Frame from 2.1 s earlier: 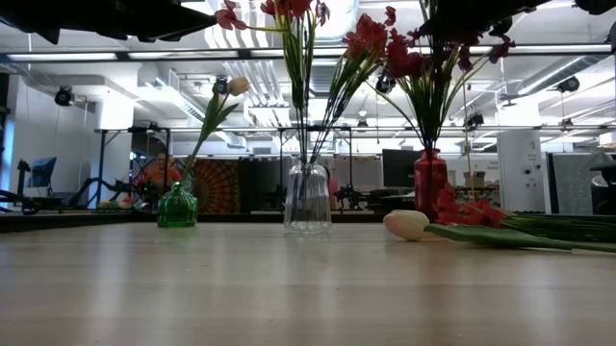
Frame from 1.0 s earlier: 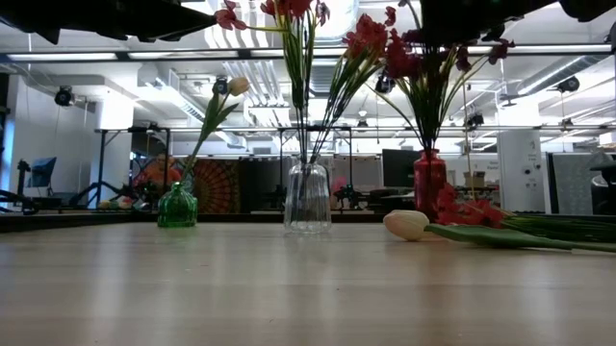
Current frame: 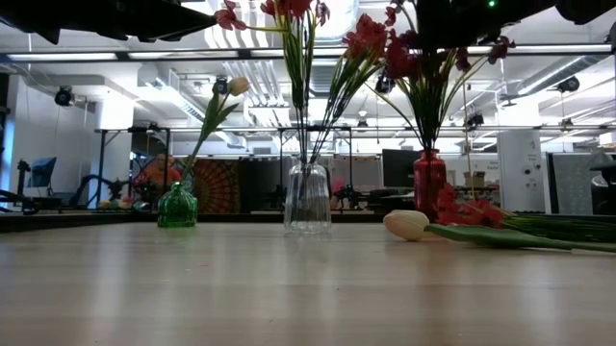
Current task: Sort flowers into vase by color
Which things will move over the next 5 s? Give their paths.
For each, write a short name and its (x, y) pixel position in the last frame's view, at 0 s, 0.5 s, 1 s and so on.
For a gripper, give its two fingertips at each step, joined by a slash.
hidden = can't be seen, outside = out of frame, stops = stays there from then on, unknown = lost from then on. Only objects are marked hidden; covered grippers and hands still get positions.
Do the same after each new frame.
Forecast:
purple flower bunch: (433, 32) (432, 34) (431, 33) (430, 28) (429, 24) (433, 17) (446, 5) (460, 2) (476, 2) (501, 2) (518, 15)
robot's left gripper: (213, 21)/(209, 20) (213, 21)/(209, 20) (213, 21)/(209, 20) (213, 21)/(209, 20) (213, 21)/(209, 20) (214, 12)/(210, 10) outside outside outside outside outside
robot's right gripper: (413, 45)/(414, 45) (411, 49)/(412, 49) (414, 50)/(415, 50) (415, 56)/(416, 56) (413, 48)/(415, 48) (410, 16)/(412, 16) outside outside outside outside outside

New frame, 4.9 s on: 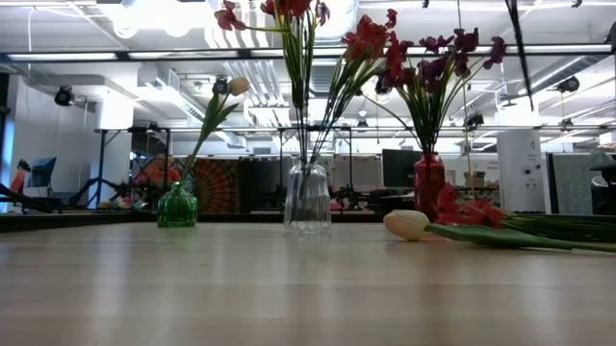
purple flower bunch: (513, 4) (539, 60) (534, 125) (524, 172) (516, 210) stops
robot's right gripper: outside (550, 107)/(550, 108) (576, 143)/(571, 147) (502, 91)/(507, 103) (449, 115)/(475, 116) (437, 148)/(467, 151) (418, 149)/(450, 156) (419, 155)/(451, 161) (415, 162)/(447, 166) stops

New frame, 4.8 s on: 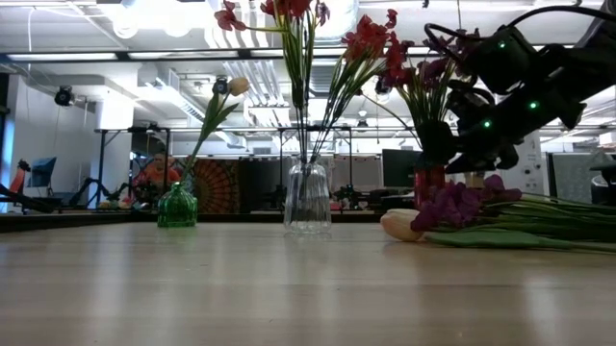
robot's right gripper: (417, 164)/(445, 168) (417, 163)/(446, 167) (416, 164)/(443, 166) (416, 164)/(444, 166) (418, 167)/(442, 168) (422, 168)/(440, 169) (420, 172)/(448, 175) (413, 189)/(443, 190) (413, 185)/(439, 184) stops

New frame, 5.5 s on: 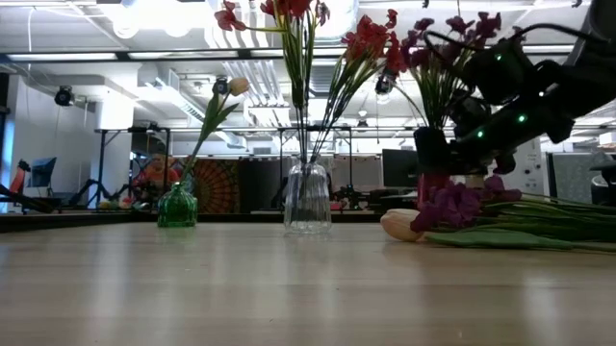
red ribbed glass vase: (434, 176) (441, 155) (446, 139) (455, 129) (463, 127) (468, 124) (484, 116) (502, 108) (517, 94) (528, 78) (539, 63)
purple flower bunch: (440, 98) (446, 76) (452, 58) (459, 45) (456, 39) (460, 32) (477, 20) (491, 12) (500, 5) (511, 3) (522, 0)
robot's left gripper: outside outside outside outside outside outside outside (410, 5)/outside (412, 2)/outside (426, 18)/(437, 8) (504, 66)/(523, 65)
robot's right gripper: (421, 167)/(440, 169) (428, 145)/(445, 148) (432, 131)/(446, 136) (443, 121)/(454, 129) (449, 119)/(458, 124) (455, 117)/(461, 123) (473, 107)/(479, 116) (490, 98)/(492, 109) (502, 78)/(502, 93) (514, 56)/(509, 74) (531, 45)/(519, 66)

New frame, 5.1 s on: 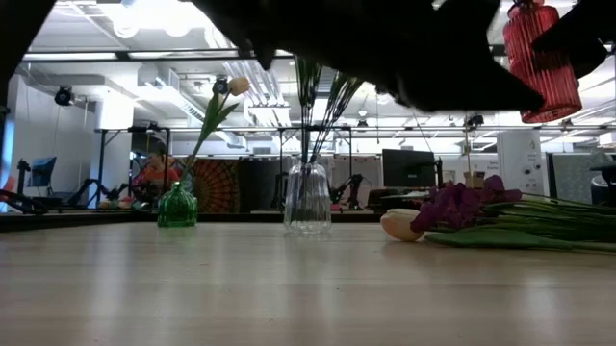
red ribbed glass vase: (541, 60) (546, 53) (552, 47) (557, 40) (515, 46) (472, 51) (436, 69) (424, 136) (417, 153) (409, 168) (410, 168)
purple flower bunch: (525, 0) (532, 0) (539, 0) (547, 0) (508, 0) (469, 0) (435, 1) (420, 4) (414, 11) (406, 19) (407, 19)
robot's left gripper: (514, 88)/(532, 89) (539, 131)/(567, 141) (551, 121)/(580, 134) (507, 6)/outside outside outside outside outside outside outside outside
robot's right gripper: (532, 45)/(520, 66) (533, 45)/(520, 66) (535, 45)/(522, 66) (554, 26)/(531, 52) outside/(520, 14) outside/(474, 31) (418, 68)/(411, 83) (412, 119)/(404, 128) (398, 130)/(395, 137) (396, 126)/(393, 135) (457, 105)/(441, 124)

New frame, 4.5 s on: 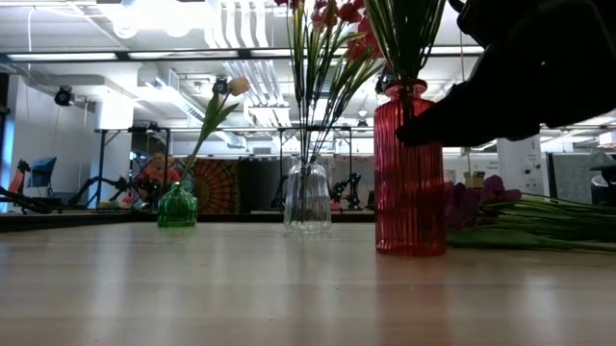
purple flower bunch: (516, 210) (516, 210) (516, 209) (518, 208) (520, 208) (516, 140) (512, 72) (510, 31) hidden hidden hidden
robot's left gripper: outside outside outside (307, 52)/(314, 18) (313, 70)/(323, 42) (313, 69)/(323, 40) (313, 66)/(323, 37) (314, 67)/(324, 37) (344, 96)/(364, 73) (366, 121)/(393, 101) (390, 135)/(421, 116)
robot's right gripper: (396, 126)/(393, 135) (457, 105)/(441, 124) (614, 163)/(578, 178) outside/(601, 226) (614, 227)/(608, 226) outside (541, 78)/(541, 79) outside outside outside outside

